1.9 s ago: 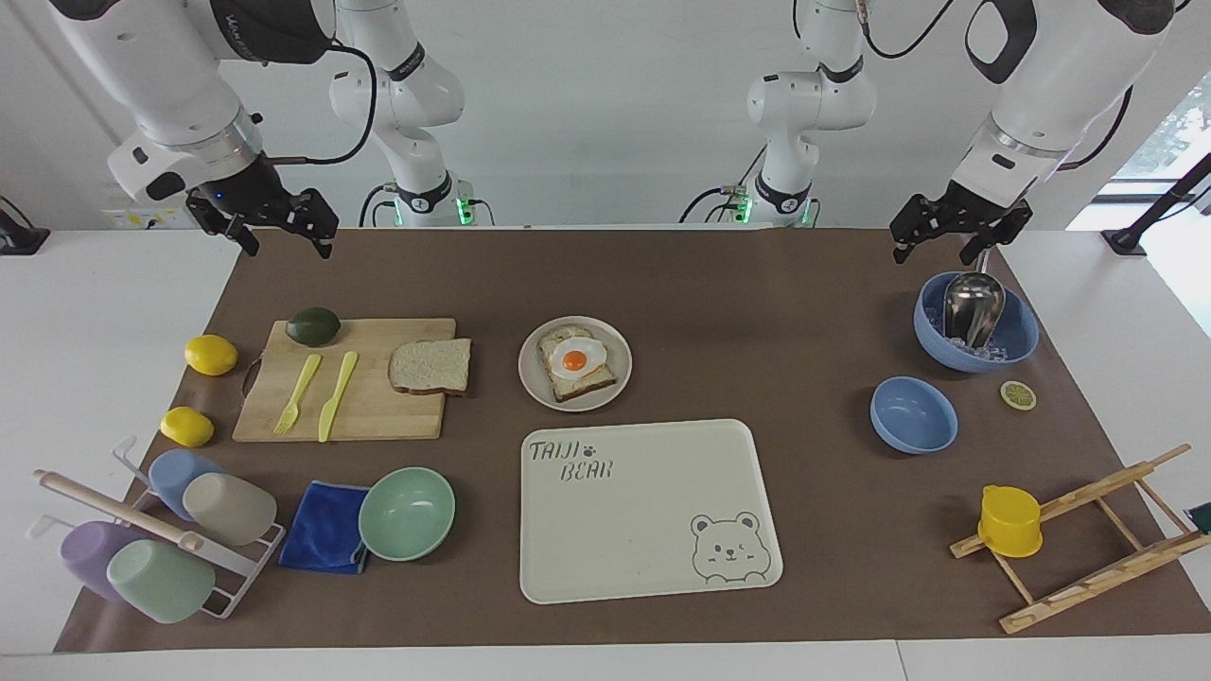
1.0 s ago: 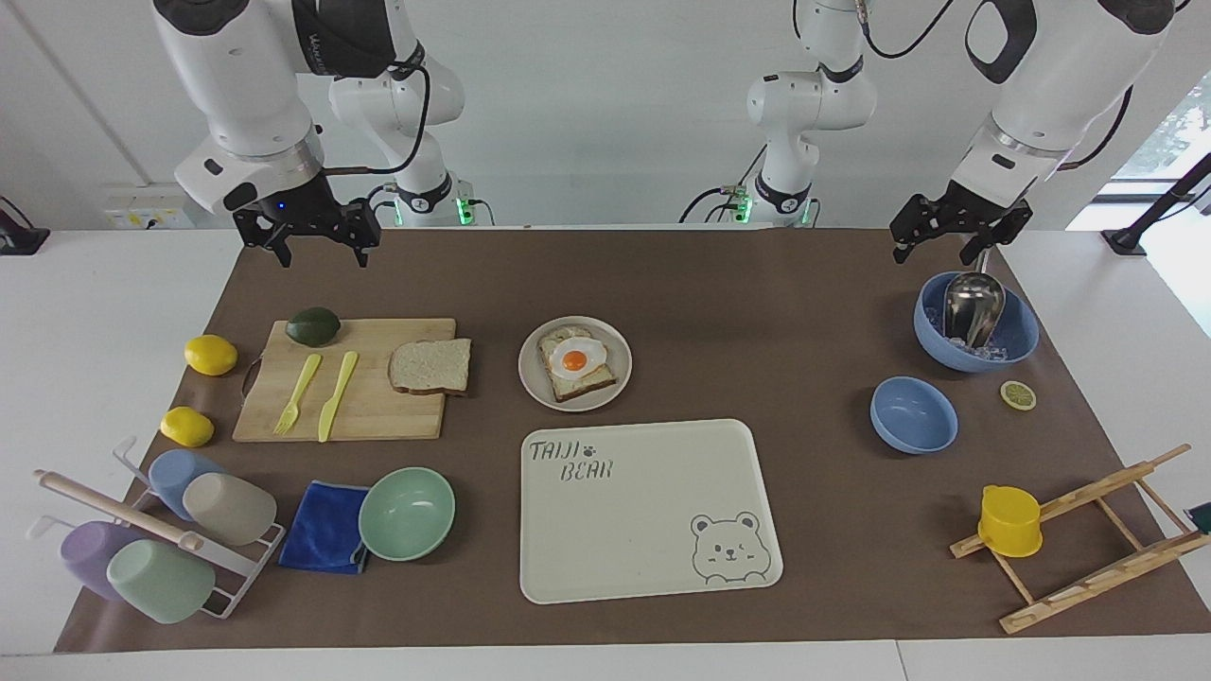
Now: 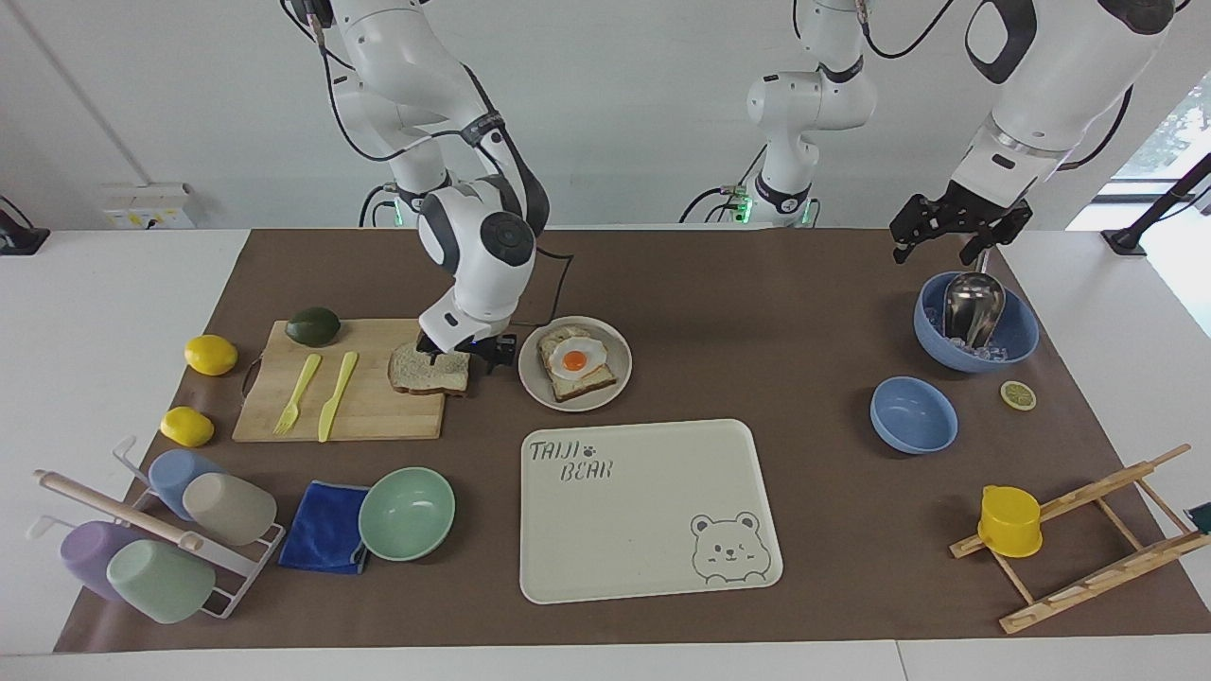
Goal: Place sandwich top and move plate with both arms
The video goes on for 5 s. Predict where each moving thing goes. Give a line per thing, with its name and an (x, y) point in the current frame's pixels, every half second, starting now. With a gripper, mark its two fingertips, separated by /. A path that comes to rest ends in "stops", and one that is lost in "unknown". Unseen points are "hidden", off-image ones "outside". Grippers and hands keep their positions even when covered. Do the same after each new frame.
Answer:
plain bread slice: (430, 365) (430, 365) (430, 365) (430, 365) (424, 365) (500, 358) (536, 358) (543, 356) (552, 347) (563, 350) (575, 350)
robot's right gripper: (434, 361)/(485, 369) (436, 367)/(486, 376) (432, 365)/(480, 375) (432, 365)/(469, 373) (441, 364)/(448, 365) (499, 344)/(504, 345) (548, 345)/(553, 345) (550, 341)/(555, 342) (551, 330)/(556, 330) (563, 335)/(567, 335) (583, 337)/(588, 337)

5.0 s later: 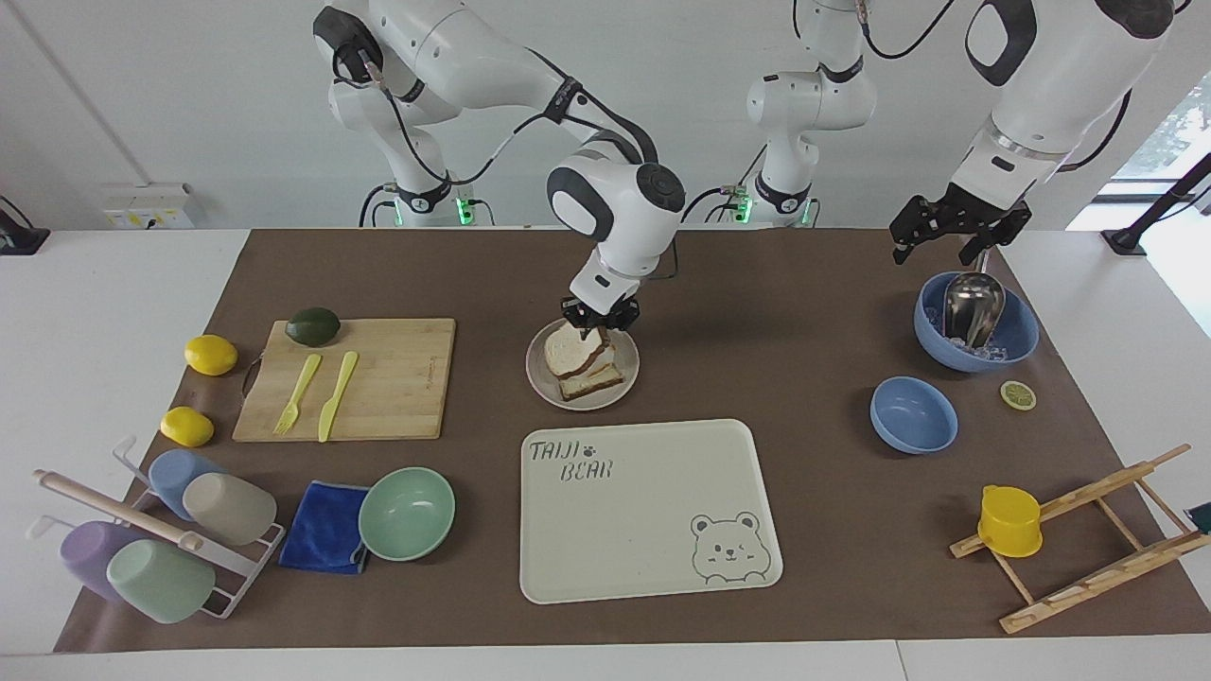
robot's left gripper: (903, 258)/(964, 258) (905, 258)/(966, 259) (905, 259)/(966, 259) (892, 271)/(950, 270) (776, 317)/(826, 320) (662, 370)/(709, 371) (642, 377)/(688, 379) (629, 365)/(674, 368) (629, 361)/(668, 363) (635, 360)/(642, 360) (637, 359)/(638, 359)
robot's right gripper: (583, 337)/(588, 337) (590, 345)/(613, 343) (593, 346)/(633, 342) (520, 328)/(578, 328) (434, 300)/(495, 306) (299, 247)/(366, 252) (305, 252)/(369, 255) (276, 246)/(339, 251) (278, 250)/(342, 252) (274, 251)/(338, 253) (248, 249)/(313, 253)

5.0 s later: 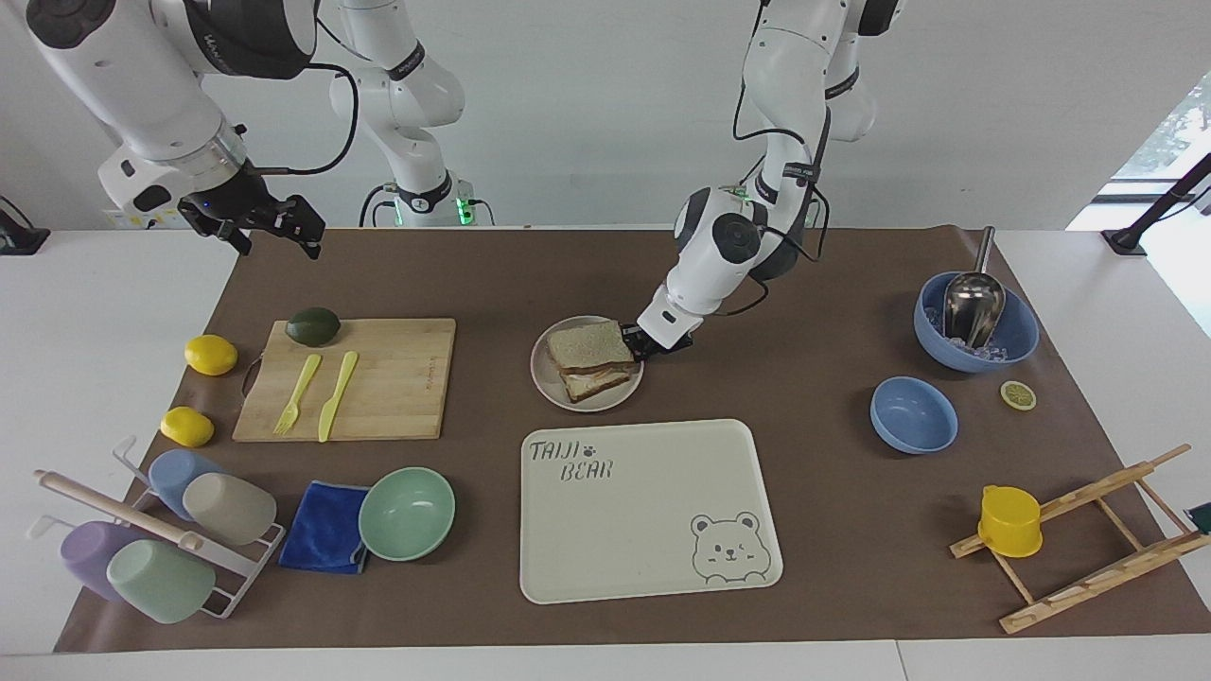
plain bread slice: (590, 346) (604, 352) (650, 380) (656, 476) (654, 487) stops
round white plate: (587, 363) (602, 369) (644, 399) (652, 497) (651, 508) stops
bread slice with fried egg: (590, 365) (604, 371) (648, 401) (656, 497) (655, 506) stops
robot's left gripper: (637, 359)/(638, 359) (671, 355)/(672, 355) (715, 417)/(717, 417) (712, 480)/(714, 479) (707, 483)/(713, 482) (725, 486)/(768, 474) (831, 446)/(875, 429) (879, 394)/(928, 375) (960, 304)/(1011, 290) (914, 240)/(971, 235) (917, 259)/(979, 253)

